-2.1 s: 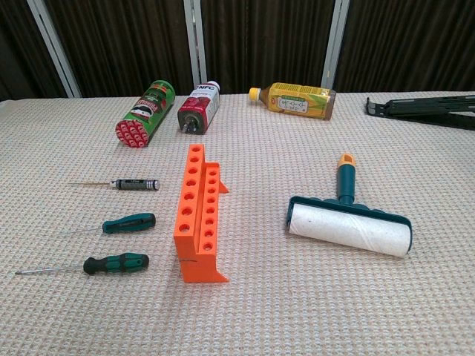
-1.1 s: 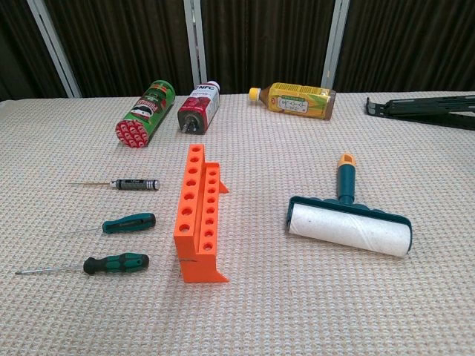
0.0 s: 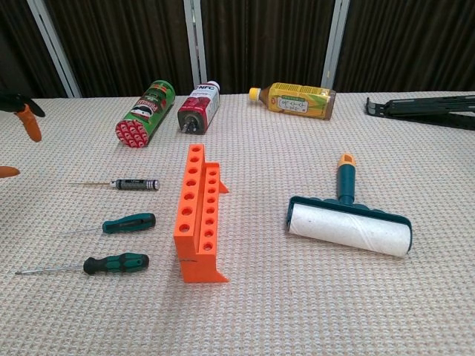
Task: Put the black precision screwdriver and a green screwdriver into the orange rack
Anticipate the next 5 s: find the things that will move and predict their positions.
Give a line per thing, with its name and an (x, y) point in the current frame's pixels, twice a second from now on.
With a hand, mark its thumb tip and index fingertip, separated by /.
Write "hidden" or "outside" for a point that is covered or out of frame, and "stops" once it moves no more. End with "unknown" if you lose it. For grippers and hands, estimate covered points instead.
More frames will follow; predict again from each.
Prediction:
black precision screwdriver: (128, 185) (128, 185) (128, 185) (128, 185) (128, 186) (136, 170) (153, 116) (158, 64) (176, 60) (188, 71) (190, 77)
five-fingered robot hand: (18, 172)/(38, 140) (92, 174)/(104, 152) (133, 183)/(139, 165) (147, 186)/(152, 172) (151, 190)/(153, 176) (155, 169)/(155, 155) (162, 97)/(156, 83) (157, 34)/(148, 24) (176, 31)/(165, 19) (190, 45)/(180, 31) (193, 53)/(184, 39)

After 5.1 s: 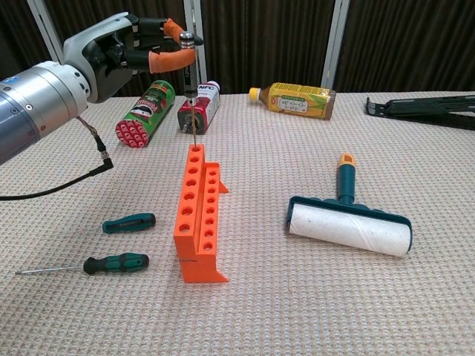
black precision screwdriver: (190, 78) (192, 102) (192, 119) (190, 126) (190, 132) (191, 131) (192, 133) (193, 137) stops
five-fingered robot hand: (193, 54)/(184, 40) (196, 79)/(187, 65) (195, 98)/(187, 82) (192, 105)/(184, 89) (192, 111)/(184, 95) (194, 110)/(186, 95) (195, 112)/(187, 97) (196, 118)/(188, 103) (194, 119)/(191, 86) (163, 99)/(175, 83) (97, 121)/(111, 127)

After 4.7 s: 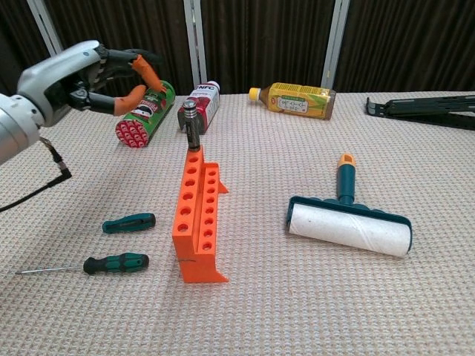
small green screwdriver: (122, 225) (122, 225) (122, 225) (123, 225) (124, 225) (123, 224) (126, 222) (131, 185) (126, 123) (141, 112) (161, 115)
five-fingered robot hand: (143, 88)/(163, 90) (67, 143)/(76, 151) (93, 218)/(102, 197) (125, 219)/(132, 200) (136, 230)/(141, 212) (140, 230)/(144, 213) (144, 226)/(147, 209) (146, 177)/(145, 162) (130, 104)/(128, 88) (139, 89)/(139, 73) (158, 91)/(158, 75)

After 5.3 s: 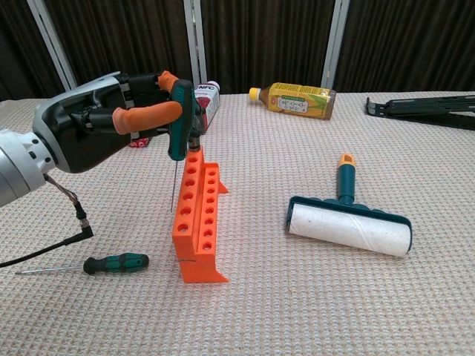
black precision screwdriver: (193, 138) hidden hidden hidden hidden (192, 138) (192, 138) (188, 139) (178, 140) (176, 140) (186, 139)
small green screwdriver: (180, 128) (191, 122) (197, 128) (195, 136) (193, 145) (192, 157) (193, 168) (188, 177) (184, 181) (186, 187) (197, 186)
orange rack: (198, 217) (198, 217) (198, 217) (198, 217) (197, 217) (197, 217) (196, 217) (195, 217) (190, 217) (188, 217) (194, 217)
five-fingered robot hand: (180, 108)/(179, 90) (191, 101)/(189, 82) (197, 108)/(194, 89) (196, 117)/(192, 99) (193, 128)/(190, 108) (194, 143)/(192, 120) (195, 156)/(195, 133) (191, 167)/(192, 143) (188, 172)/(189, 148) (193, 178)/(193, 156) (208, 177)/(206, 155)

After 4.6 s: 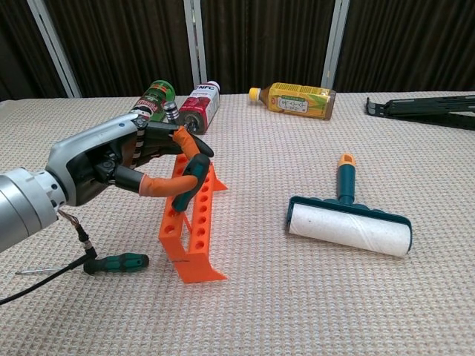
black precision screwdriver: (180, 139) (188, 139) (197, 136) stops
small green screwdriver: (188, 189) (200, 185) (220, 189) (221, 187) (222, 186) (222, 187) (222, 187) (222, 187) (223, 190) (225, 194) (221, 193)
orange rack: (190, 217) (194, 217) (207, 215) stops
five-fingered robot hand: (196, 180)/(195, 158) (211, 176)/(209, 154) (235, 185)/(235, 163) (225, 175)/(238, 152) (218, 167)/(243, 137) (204, 121)/(244, 119) (208, 97)/(258, 118) (241, 113)/(288, 133) (261, 132)/(305, 152) (262, 136)/(306, 153) (248, 131)/(290, 145)

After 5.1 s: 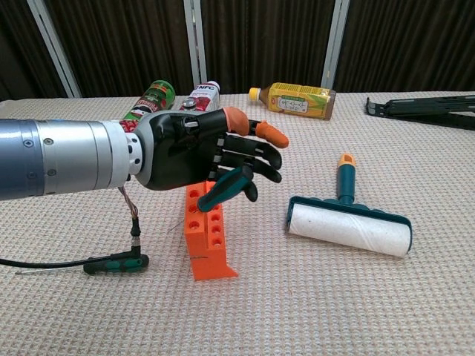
small green screwdriver: (220, 193) (213, 191) (211, 189) (205, 188) (196, 192) (184, 209) (176, 215) stops
five-fingered robot hand: (245, 131)/(286, 144) (238, 128)/(277, 142) (232, 122)/(272, 133) (222, 118)/(262, 129) (210, 112)/(250, 122) (192, 95)/(243, 102) (185, 159)/(236, 96) (155, 229)/(216, 109) (140, 243)/(202, 133) (163, 249)/(217, 151) (198, 238)/(244, 163)

